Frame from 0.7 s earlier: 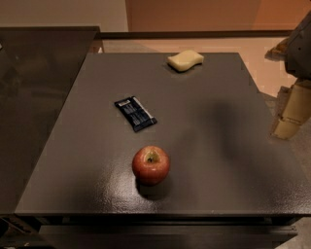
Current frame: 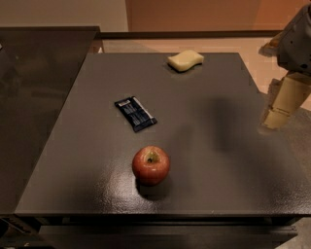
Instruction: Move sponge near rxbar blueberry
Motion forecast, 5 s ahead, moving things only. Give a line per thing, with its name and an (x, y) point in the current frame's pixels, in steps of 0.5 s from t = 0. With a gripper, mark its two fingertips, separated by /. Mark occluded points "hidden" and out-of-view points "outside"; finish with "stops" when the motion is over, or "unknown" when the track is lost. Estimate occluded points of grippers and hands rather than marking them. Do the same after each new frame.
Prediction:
robot gripper: (265, 131)/(260, 52) (241, 114)/(246, 47) (222, 103)/(236, 47) (207, 94)/(225, 47) (198, 85)/(216, 46) (191, 78)/(207, 45) (186, 76)/(200, 46) (181, 76)/(195, 48) (179, 74)/(190, 52) (180, 71)/(188, 54) (183, 71)/(190, 54)

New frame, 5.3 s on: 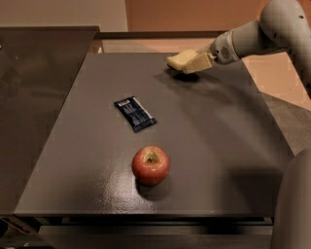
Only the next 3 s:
yellow sponge: (184, 61) (179, 67) (171, 76) (161, 83) (155, 87) (152, 90) (149, 92)
robot gripper: (185, 71)/(190, 55) (182, 78)/(186, 60) (174, 88)/(177, 68) (165, 96)/(167, 74) (160, 100)/(161, 77) (157, 103)/(158, 80) (154, 106)/(155, 82)

